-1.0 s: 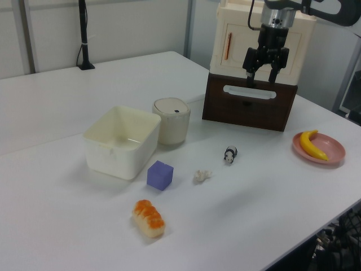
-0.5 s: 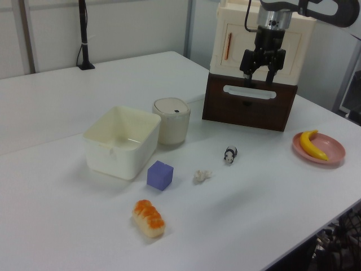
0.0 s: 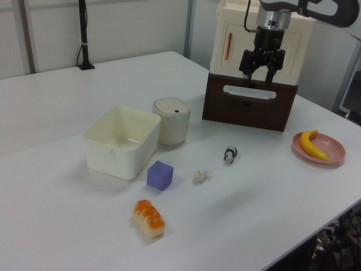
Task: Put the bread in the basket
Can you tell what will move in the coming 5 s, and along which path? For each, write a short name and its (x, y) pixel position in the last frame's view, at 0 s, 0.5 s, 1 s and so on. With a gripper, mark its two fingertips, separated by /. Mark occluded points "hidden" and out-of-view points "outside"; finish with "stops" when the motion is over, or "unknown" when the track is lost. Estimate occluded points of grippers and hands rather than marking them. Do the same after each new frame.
bread roll with orange top: (148, 219) (148, 219) (148, 219) (148, 219) (148, 219) (148, 219) (148, 219) (152, 214) (159, 207) (172, 193) (175, 191)
gripper: (267, 84)/(247, 86) (265, 84)/(244, 87) (264, 85)/(243, 88) (262, 88)/(242, 91) (253, 97)/(233, 101) (228, 112)/(207, 117) (165, 169)/(139, 178) (145, 208)/(118, 220) (154, 211)/(130, 225) (174, 177)/(150, 187) (187, 168)/(164, 178)

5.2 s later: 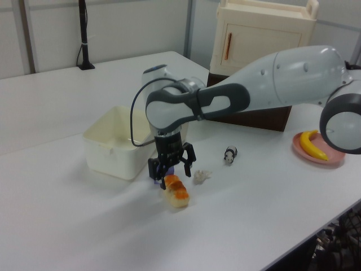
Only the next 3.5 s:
bread roll with orange top: (175, 191) (175, 191) (170, 157) (157, 125) (143, 131) (139, 146) (142, 147) (142, 147)
cream plastic basket: (122, 142) (122, 142) (122, 142) (122, 142) (124, 142) (129, 143) stops
gripper: (188, 176)/(165, 187) (184, 192)/(165, 202) (175, 161)/(168, 164) (154, 123)/(150, 123) (150, 129)/(140, 126) (156, 134)/(131, 127) (165, 128)/(139, 123) (202, 115)/(177, 117)

